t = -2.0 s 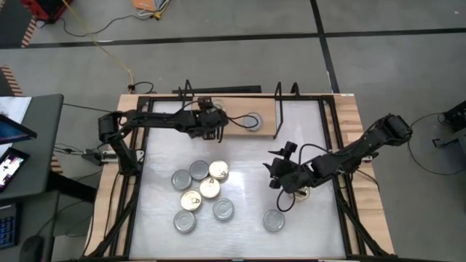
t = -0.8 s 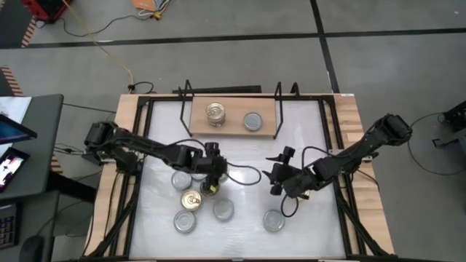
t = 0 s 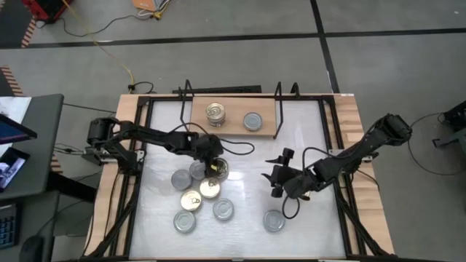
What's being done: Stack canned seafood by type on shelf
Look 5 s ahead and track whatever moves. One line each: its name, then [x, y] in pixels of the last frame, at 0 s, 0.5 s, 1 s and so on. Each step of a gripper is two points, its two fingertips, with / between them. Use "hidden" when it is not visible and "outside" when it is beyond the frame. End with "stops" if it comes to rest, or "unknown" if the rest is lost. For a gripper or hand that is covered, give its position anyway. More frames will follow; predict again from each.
gold pull-tab can: [218, 169] [217, 155] [216, 151] [216, 148] [216, 146] [216, 146] [216, 146] [216, 146] hidden hidden hidden
robot's left gripper: [218, 157]/[219, 161] [213, 152]/[213, 152] [212, 151]/[212, 151] [216, 150]/[215, 156] [226, 154]/[220, 162] [227, 148]/[220, 156] [223, 155]/[215, 162] [225, 153]/[213, 162] [220, 146]/[207, 152] [215, 143]/[208, 148] [210, 146]/[205, 152]
robot's right gripper: [262, 173]/[265, 160] [261, 173]/[265, 160] [261, 173]/[265, 160] [262, 173]/[266, 160] [271, 180]/[273, 167] [273, 182]/[274, 169] stops

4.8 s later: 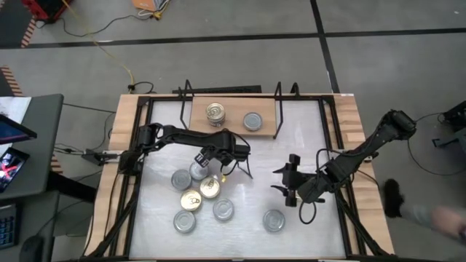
gold pull-tab can: hidden hidden [221, 134] [219, 125] [218, 116] [216, 109] stops
robot's left gripper: [212, 143]/[206, 149] [207, 143]/[204, 151] [218, 127]/[217, 135] [216, 103]/[218, 108] [212, 106]/[215, 110] stops

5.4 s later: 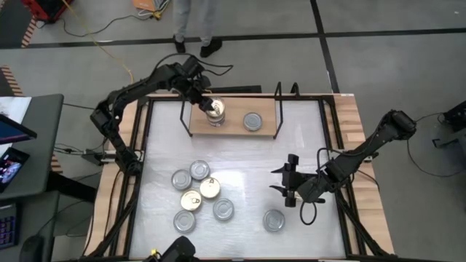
robot's left gripper: [207, 105]/[213, 110] [204, 106]/[210, 111] [205, 104]/[211, 110] [205, 103]/[211, 110] [206, 101]/[211, 109] [204, 102]/[210, 110] [205, 102]/[210, 111] [204, 90]/[209, 100] [220, 127]/[219, 141] [216, 167]/[212, 181] [223, 177]/[219, 191]
robot's right gripper: [270, 185]/[271, 171] [269, 185]/[271, 171] [269, 185]/[271, 171] [269, 185]/[271, 171] [269, 185]/[270, 172] [269, 185]/[270, 171] [268, 184]/[269, 170] [268, 184]/[269, 170] [269, 183]/[271, 170] [267, 183]/[269, 169] [277, 182]/[281, 170]

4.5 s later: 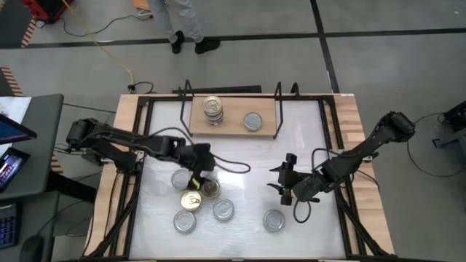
gold pull-tab can: [300, 191] [300, 191] [300, 191] [300, 191] [300, 191] [299, 190] [298, 188] [298, 188] hidden [274, 172] [277, 167]
robot's left gripper: [216, 167]/[212, 181] [223, 177]/[219, 191] [222, 171]/[221, 185] [224, 184]/[219, 198] [223, 181]/[219, 195] stops
robot's right gripper: [267, 183]/[269, 169] [277, 182]/[281, 170] [299, 186]/[303, 177] [299, 181]/[302, 173] [306, 183]/[309, 177] [285, 170]/[288, 164] [295, 182]/[298, 177] [286, 178]/[288, 172] [277, 172]/[279, 166] [278, 169]/[281, 165] [285, 164]/[285, 164]

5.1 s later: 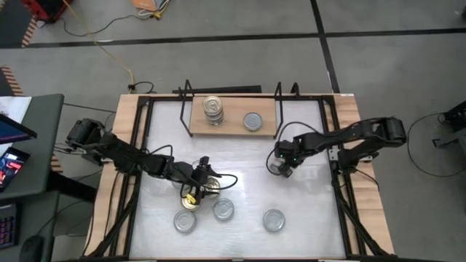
gold pull-tab can: [278, 166] [277, 167] [277, 167] [277, 167] [277, 167] [277, 167] [276, 168] [272, 169] [257, 154] [229, 121] [214, 104]
robot's left gripper: [222, 178]/[219, 193] [222, 178]/[219, 193] [228, 165]/[227, 180] [240, 147]/[240, 161] [264, 153]/[263, 165] [274, 154]/[271, 168] [279, 160]/[274, 175] [275, 164]/[271, 174] [258, 152]/[255, 161] [223, 111]/[224, 119] [209, 95]/[210, 104]
robot's right gripper: [289, 164]/[289, 164] [290, 160]/[291, 158] [297, 169]/[299, 163] [288, 172]/[290, 165] [287, 175]/[290, 168] [289, 178]/[292, 171] [292, 180]/[295, 173] [292, 180]/[295, 173] [289, 180]/[292, 173] [284, 176]/[287, 169] [283, 171]/[286, 163]

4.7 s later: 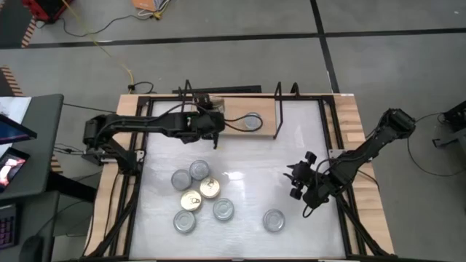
silver can: [274, 221] [274, 221] [274, 221] [274, 221] [274, 221] [274, 221] [274, 221] [276, 218] [281, 212] [286, 206] [289, 199]
robot's left gripper: [212, 102]/[213, 110] [211, 95]/[212, 103] [208, 95]/[210, 105] [210, 98]/[212, 112] [208, 103]/[210, 118] [217, 154]/[216, 169] [227, 177]/[224, 192] [231, 176]/[228, 192] [232, 172]/[230, 187] [232, 167]/[231, 183] [231, 166]/[231, 181]
robot's right gripper: [284, 172]/[287, 165] [283, 171]/[286, 163] [283, 171]/[286, 164] [283, 171]/[286, 164] [283, 171]/[286, 164] [282, 173]/[284, 165] [272, 186]/[272, 180] [278, 208]/[278, 202] [278, 213]/[279, 207] [287, 189]/[288, 188] [288, 178]/[289, 175]

